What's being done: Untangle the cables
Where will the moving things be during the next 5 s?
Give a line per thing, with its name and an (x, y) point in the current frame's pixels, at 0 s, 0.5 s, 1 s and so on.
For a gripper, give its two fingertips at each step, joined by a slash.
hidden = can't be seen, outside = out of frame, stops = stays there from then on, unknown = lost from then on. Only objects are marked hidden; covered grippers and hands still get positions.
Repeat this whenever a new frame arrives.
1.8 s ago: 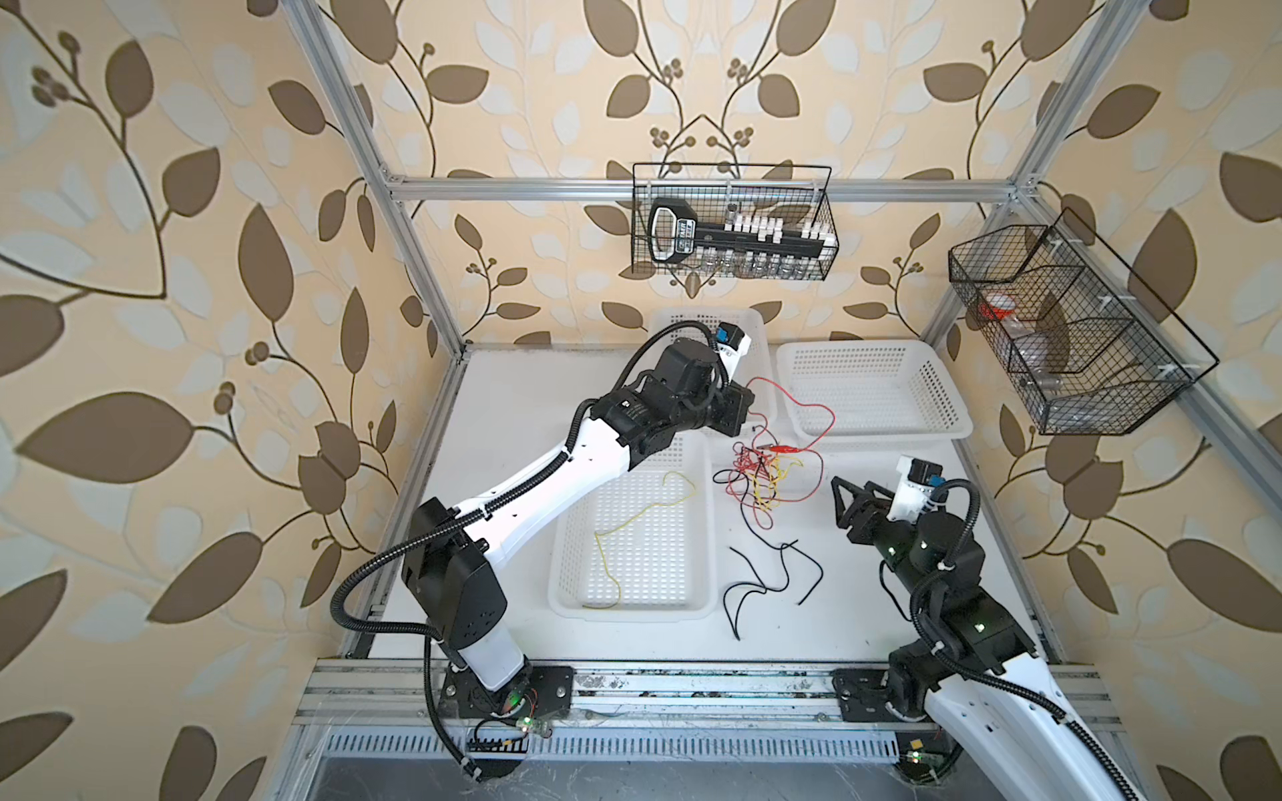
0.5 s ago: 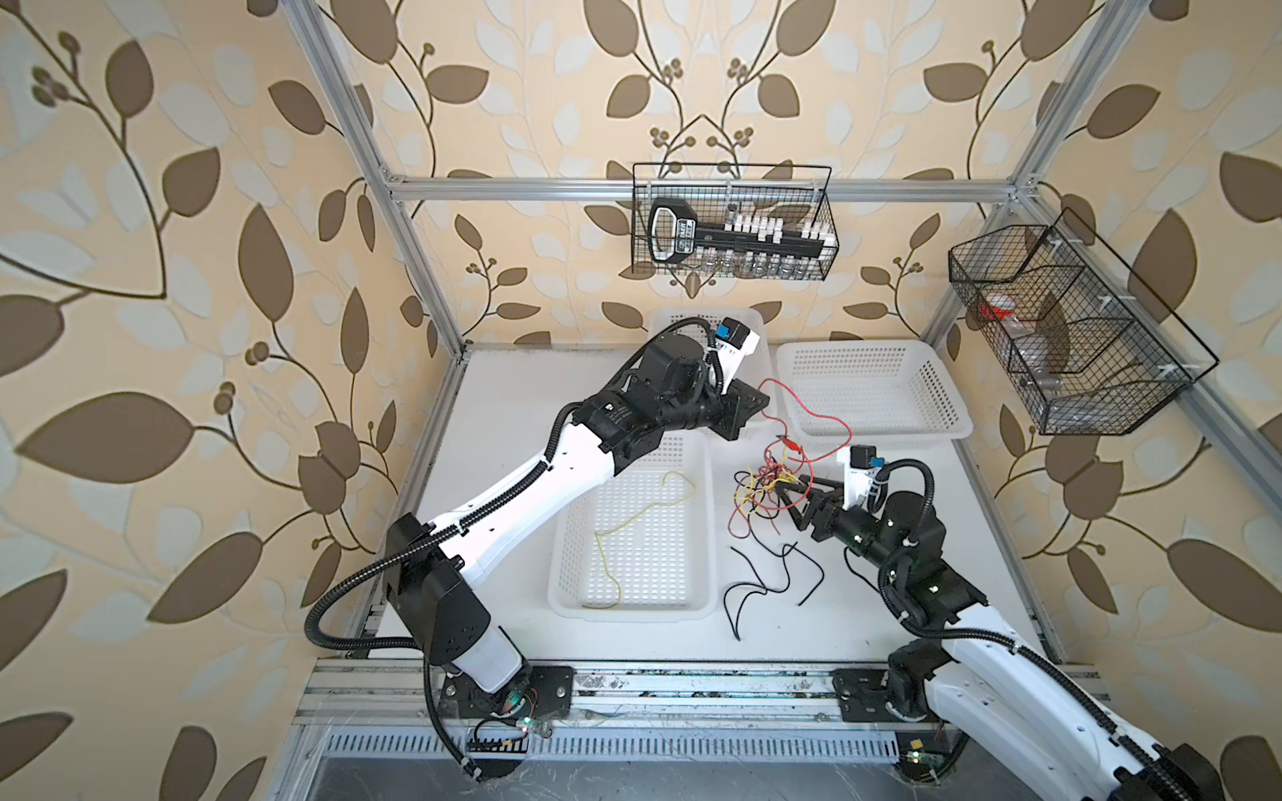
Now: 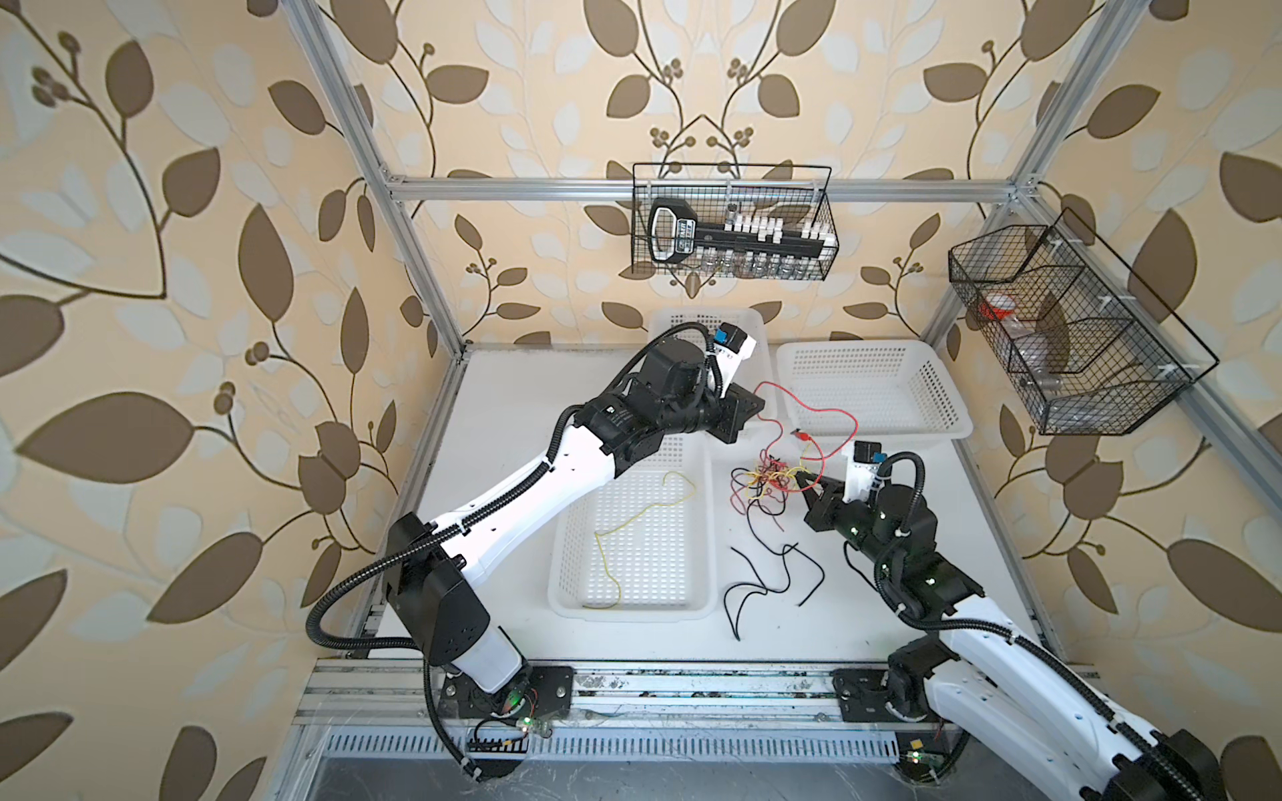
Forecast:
red cable: (787, 453) (787, 451) (792, 453) (795, 453) (790, 498) (801, 493) (791, 493) (780, 493) (771, 493) (769, 498) (772, 506)
knotted yellow cable: (775, 477) (806, 482) (824, 481) (817, 471) (809, 458) (809, 455) (803, 452) (796, 450) (792, 448) stops
black cable: (759, 491) (784, 503) (793, 503) (797, 491) (799, 494) (797, 493) (788, 490) (779, 488) stops
left gripper: (763, 409)/(759, 415) (729, 415)/(726, 421) (721, 416)/(718, 422) (729, 419)/(725, 425) (774, 443)/(778, 460) (783, 445)/(783, 455) (780, 443)/(780, 452) (777, 442)/(776, 449) (776, 440)/(774, 446) (777, 437)/(775, 443) (765, 438)/(763, 444)
right gripper: (799, 477)/(797, 481) (837, 485)/(835, 489) (851, 484)/(849, 488) (841, 469)/(839, 473) (839, 461)/(837, 465) (841, 461)/(839, 465) (826, 466)/(824, 472) (811, 471)/(809, 480) (793, 477)/(791, 489) (778, 480)/(776, 491) (800, 476)/(798, 482)

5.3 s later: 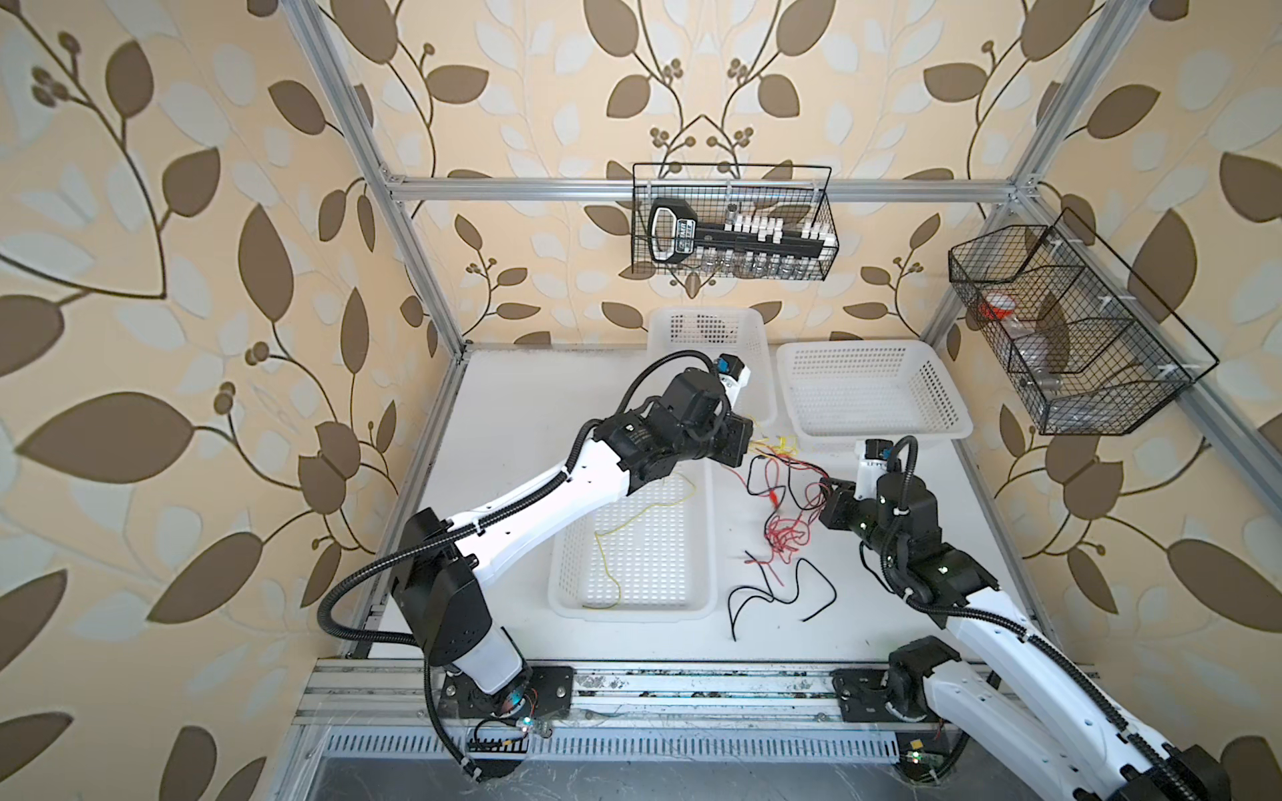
red cable: (785, 513) (788, 504) (780, 496) (747, 482) (751, 491) (753, 495) (751, 497) (755, 497) (759, 498) stops
knotted yellow cable: (771, 445) (741, 433) (724, 424) (719, 417) (745, 427) (753, 429) (753, 429) (755, 429) (757, 430) (761, 434) (764, 439)
black cable: (777, 479) (769, 467) (759, 462) (728, 464) (739, 473) (741, 473) (741, 473) (744, 466) (745, 467) (745, 477) (744, 479)
left gripper: (751, 437)/(749, 443) (711, 425)/(709, 431) (694, 418)/(692, 424) (698, 415)/(696, 421) (727, 421)/(725, 427) (735, 421)/(733, 427) (735, 421)/(733, 427) (730, 421)/(728, 427) (729, 422)/(727, 428) (733, 426)/(731, 432) (737, 431)/(735, 437)
right gripper: (823, 479)/(821, 485) (830, 479)/(828, 485) (835, 482)/(833, 492) (829, 478)/(827, 492) (781, 467)/(773, 477) (767, 455)/(761, 465) (771, 449)/(767, 455) (795, 446)/(792, 451) (806, 447)/(803, 452) (802, 454)/(800, 460) (770, 446)/(766, 452)

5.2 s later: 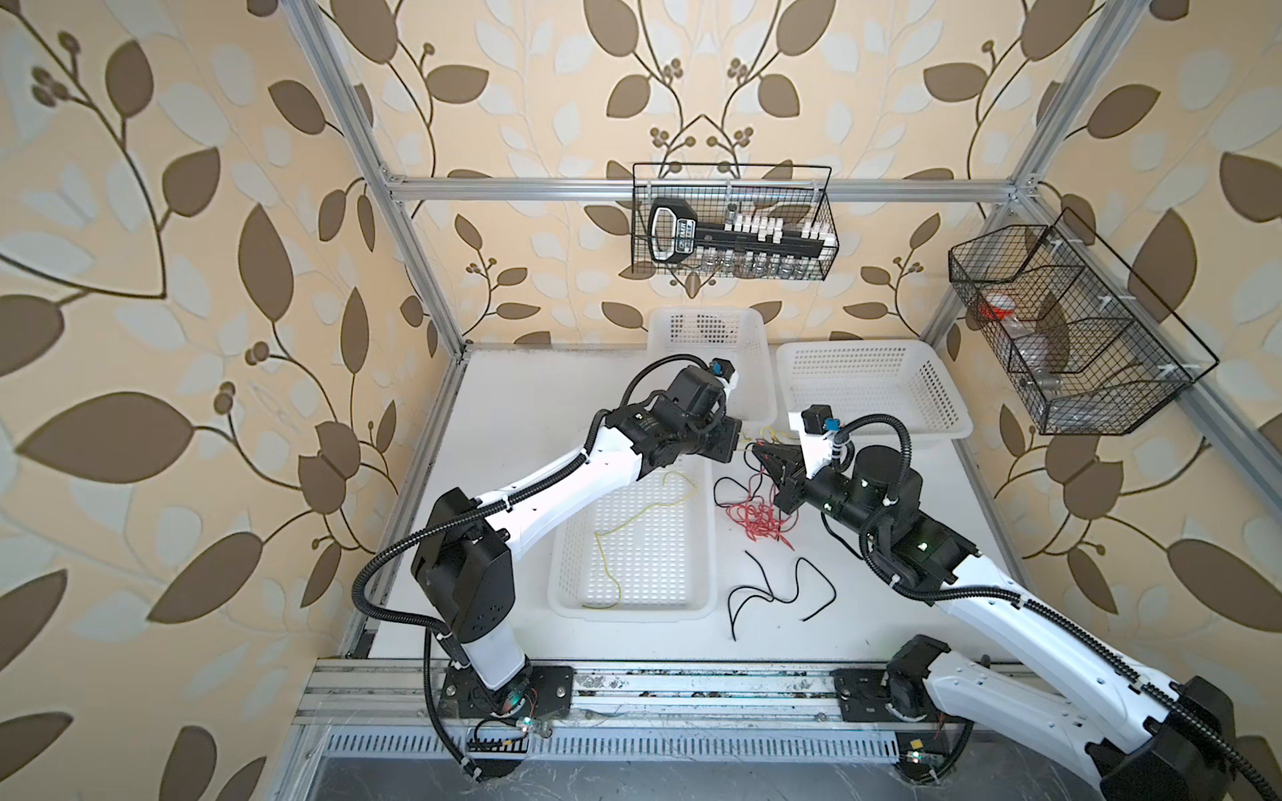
knotted yellow cable: (765, 441) (767, 431) (766, 435) (764, 434) (764, 428) (762, 422) (761, 417) (761, 414) (761, 421) stops
right gripper: (755, 443)/(751, 449) (811, 415)/(809, 419) (756, 449)/(752, 455) (734, 471)/(730, 478) (774, 453)/(772, 458) (776, 444)/(774, 448) (772, 434)/(770, 438) (773, 422)/(771, 427) stops

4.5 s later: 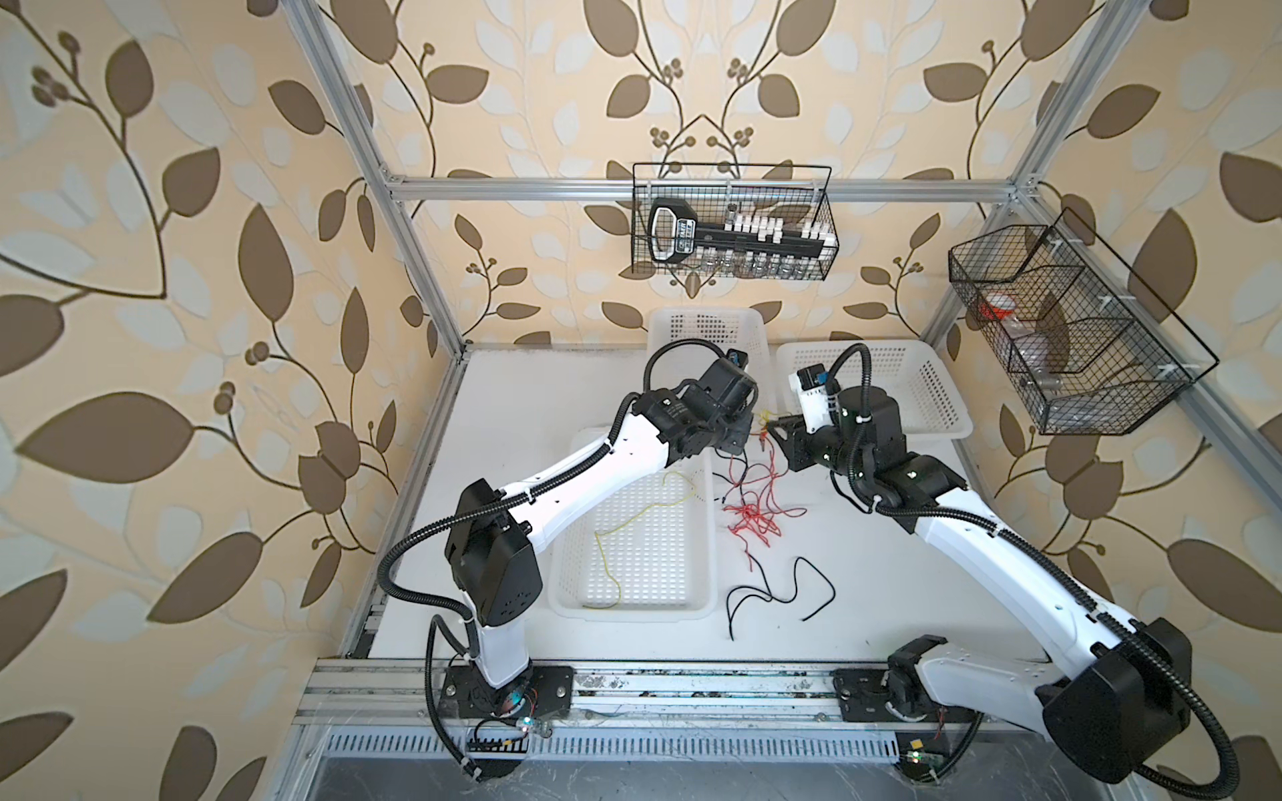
right gripper: (769, 421)/(765, 427) (767, 423)/(765, 429) (763, 427)/(761, 433) (755, 430)/(753, 435) (780, 416)/(778, 420) (809, 436)/(807, 441) (815, 465)/(813, 474) (786, 467)/(782, 480) (764, 458)/(758, 468) (754, 448)/(749, 457) (764, 445)/(762, 450)

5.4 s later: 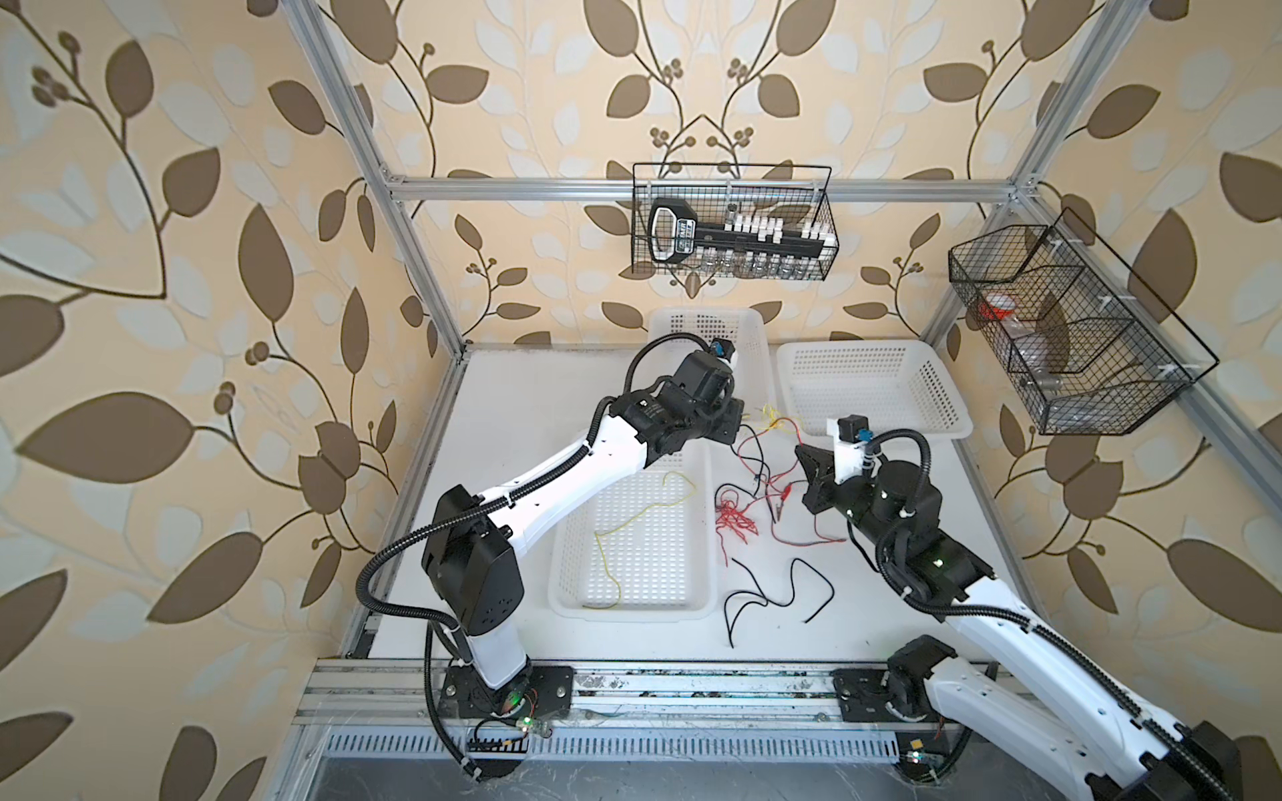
red cable: (767, 503) (787, 487) (788, 497) stops
knotted yellow cable: (765, 417) (747, 405) (726, 383) (739, 397) (751, 403) (744, 404) (722, 408) (690, 423) (667, 465) (657, 489) (654, 507)
black cable: (745, 465) (753, 453) (729, 429) (730, 438) (739, 441) (746, 438) (774, 429) (812, 430) (816, 435) (799, 427) (769, 411)
left gripper: (741, 415)/(739, 421) (723, 405)/(721, 411) (699, 390)/(697, 396) (706, 400)/(704, 406) (715, 405)/(713, 411) (712, 406)/(710, 412) (695, 412)/(695, 418) (667, 426)/(667, 432) (646, 466)/(646, 472) (646, 477)/(644, 489) (656, 475)/(652, 496)
right gripper: (797, 445)/(795, 449) (871, 453)/(869, 457) (864, 465)/(861, 472) (805, 457)/(802, 471) (755, 432)/(750, 441) (768, 419)/(766, 425) (821, 415)/(817, 419) (873, 417)/(869, 421) (852, 408)/(848, 412) (826, 397)/(822, 402) (795, 385)/(791, 390)

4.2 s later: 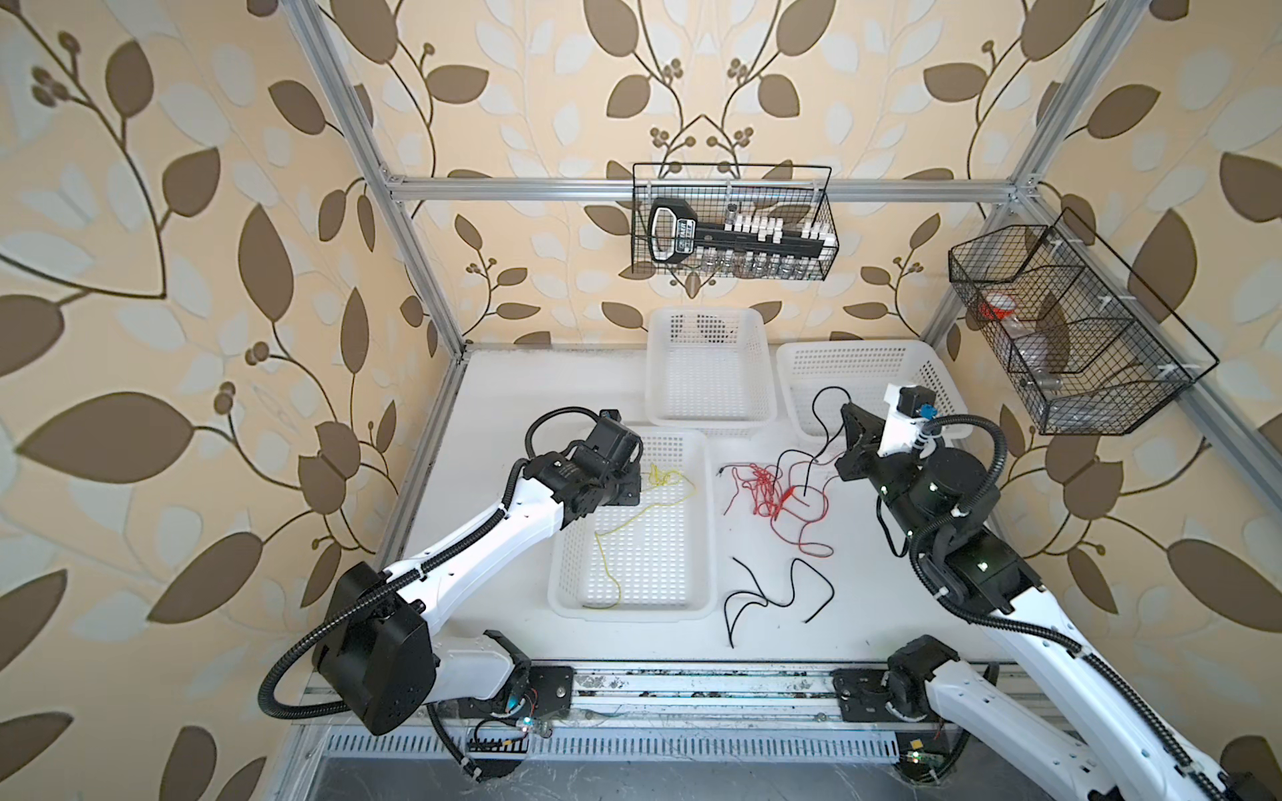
knotted yellow cable: (659, 479) (656, 496) (652, 514) (649, 531) stops
black cable: (817, 437) (787, 421) (757, 405) (729, 391) (730, 395) stops
long black cable: (777, 595) (777, 595) (777, 595) (777, 595) (777, 595) (777, 595) (777, 595) (777, 595) (774, 594) (766, 577) (765, 503)
left gripper: (639, 479)/(639, 485) (650, 477)/(647, 491) (661, 474)/(655, 498) (671, 473)/(663, 505) stops
right gripper: (845, 405)/(841, 409) (814, 392)/(810, 397) (782, 380)/(778, 385) (753, 369)/(749, 377) (759, 374)/(755, 395) (786, 409)/(784, 432) (802, 485)/(799, 507) (792, 548)/(788, 570) (782, 564)/(779, 582) (774, 549)/(772, 559) (781, 465)/(779, 472)

